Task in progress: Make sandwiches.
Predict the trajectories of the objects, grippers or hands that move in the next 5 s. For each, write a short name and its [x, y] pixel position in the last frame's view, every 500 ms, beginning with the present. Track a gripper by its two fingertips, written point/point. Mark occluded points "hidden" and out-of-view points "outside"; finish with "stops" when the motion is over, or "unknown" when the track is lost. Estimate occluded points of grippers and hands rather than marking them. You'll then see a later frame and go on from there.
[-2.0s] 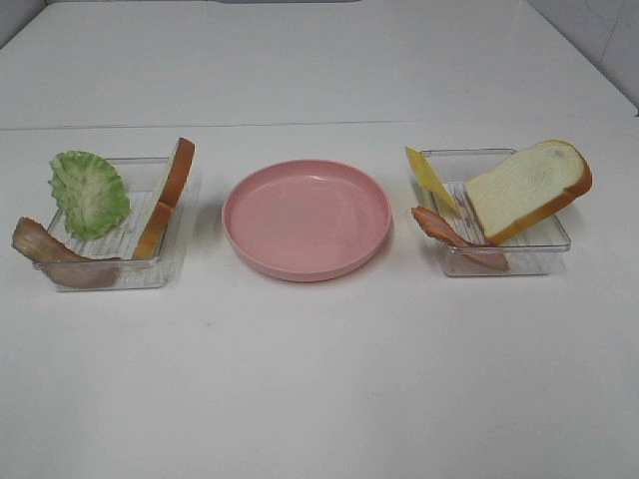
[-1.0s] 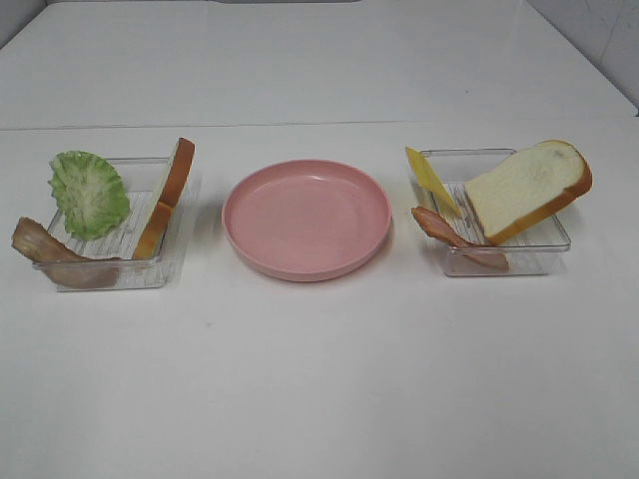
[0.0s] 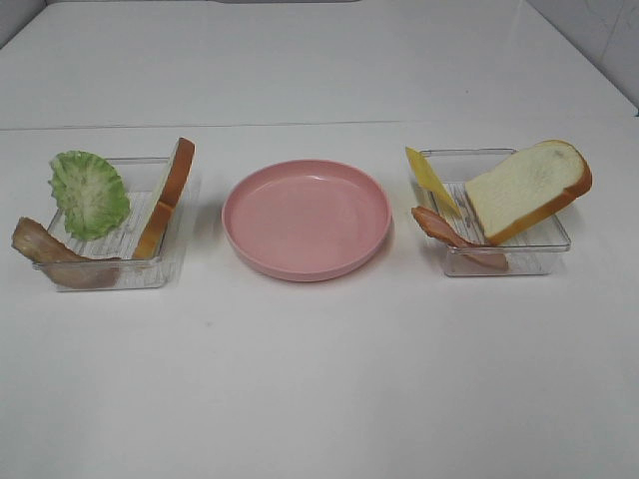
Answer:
white bread slice: [165, 199] [165, 199] [165, 199] [165, 199] [165, 199] [165, 199] [154, 201] [148, 192] [172, 137] [236, 84] [310, 133]
left gripper: outside outside outside [14, 108]/[106, 111] [103, 137]/[190, 147] [143, 163]/[216, 175] [144, 170]/[193, 183] [141, 160]/[170, 174] [152, 100]/[185, 116] [208, 59]/[232, 60] [281, 124]/[299, 117]

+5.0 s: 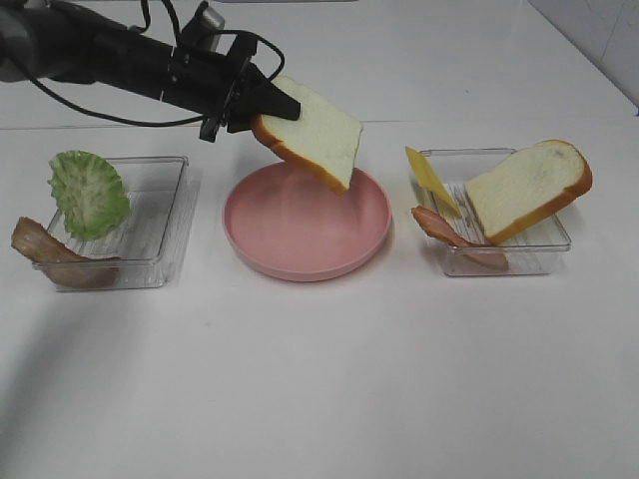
white bread slice: [310, 133] [313, 156] [316, 179] [318, 198] [316, 201] [314, 204] [311, 209] [307, 216] stops
left gripper: [281, 124]/[299, 117] [280, 151]/[306, 138] [280, 178]/[314, 159] [278, 199]/[321, 176] [270, 199]/[321, 177] [262, 198]/[322, 179] [247, 192]/[315, 177] [202, 136]/[274, 132] [114, 80]/[189, 77] [45, 100]/[116, 94] [28, 166]/[89, 162]

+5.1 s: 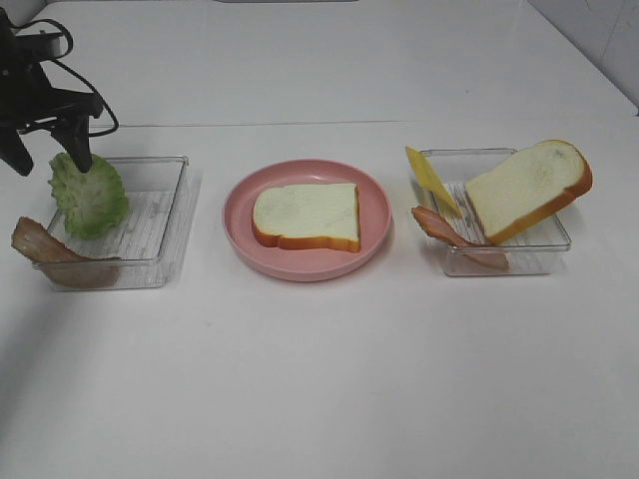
green lettuce leaf: [89, 195] [87, 191] [85, 188] [103, 182] [196, 162] [289, 142] [344, 154] [331, 190] [313, 202] [311, 205] [308, 208]
left gripper: [26, 175]/[85, 172] [39, 173]/[80, 173] [52, 171]/[75, 174] [81, 166]/[90, 171] [175, 149]/[184, 151] [270, 132]/[279, 132] [325, 147]/[335, 145] [309, 183]/[318, 182] [273, 181]/[290, 180] [225, 151]/[265, 150] [178, 121]/[239, 120]

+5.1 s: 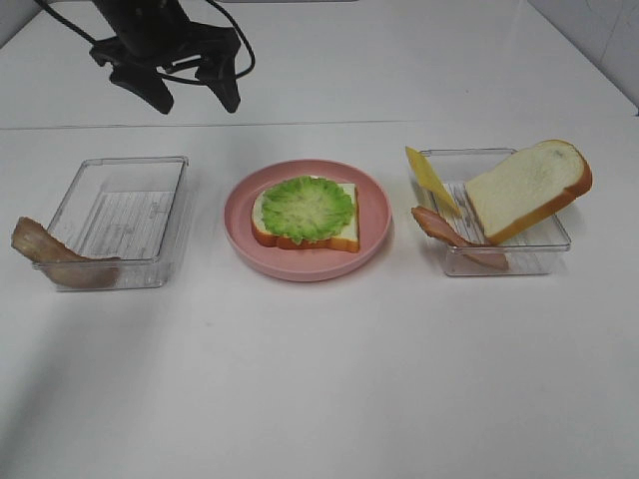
left gripper: [166, 113]/[233, 112] [66, 60]/[136, 56] [0, 130]/[48, 125] [13, 171]/[51, 168] [26, 211]/[54, 211] [38, 249]/[56, 251] [41, 247]/[48, 250] [41, 246]/[48, 249] [38, 249]/[49, 252] [27, 252]/[54, 255] [26, 254]/[54, 255]

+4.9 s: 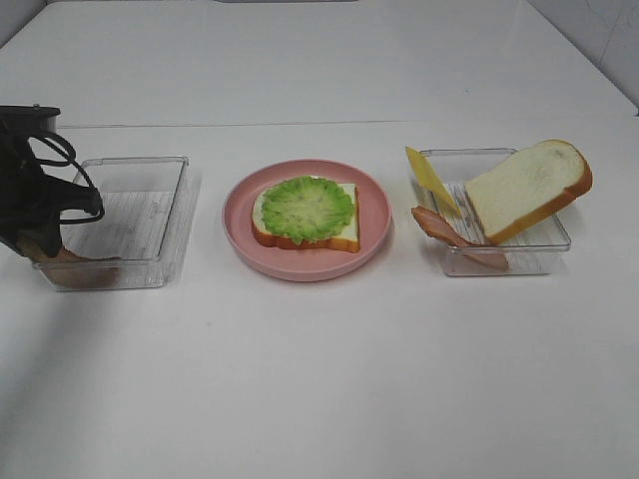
brown bacon strip: [64, 260] [64, 260] [76, 246] [121, 194] [203, 136] [283, 100] [357, 157] [329, 200] [308, 210] [298, 211] [297, 213]
left gripper: [25, 255]/[54, 256] [32, 245]/[50, 247] [51, 230]/[58, 233] [108, 175]/[115, 177] [192, 115]/[200, 113] [274, 80]/[282, 74] [348, 141]/[356, 135] [304, 189]/[313, 187] [274, 202]/[283, 201] [238, 195]/[284, 185] [146, 124]/[224, 134]

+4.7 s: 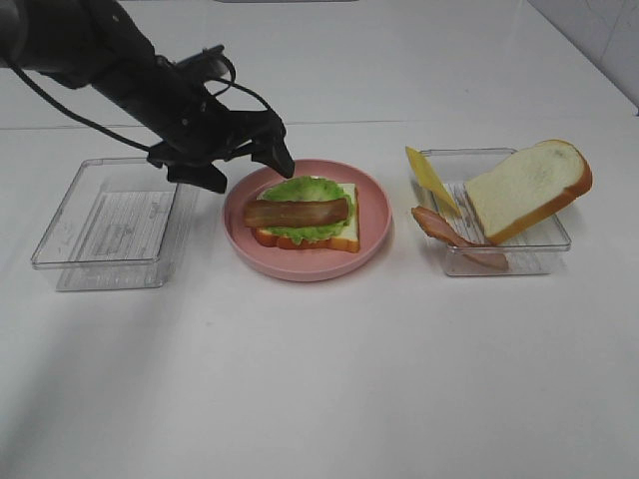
left gripper: [223, 192]/[290, 177] [115, 97]/[198, 117] outside outside outside outside outside outside outside outside outside

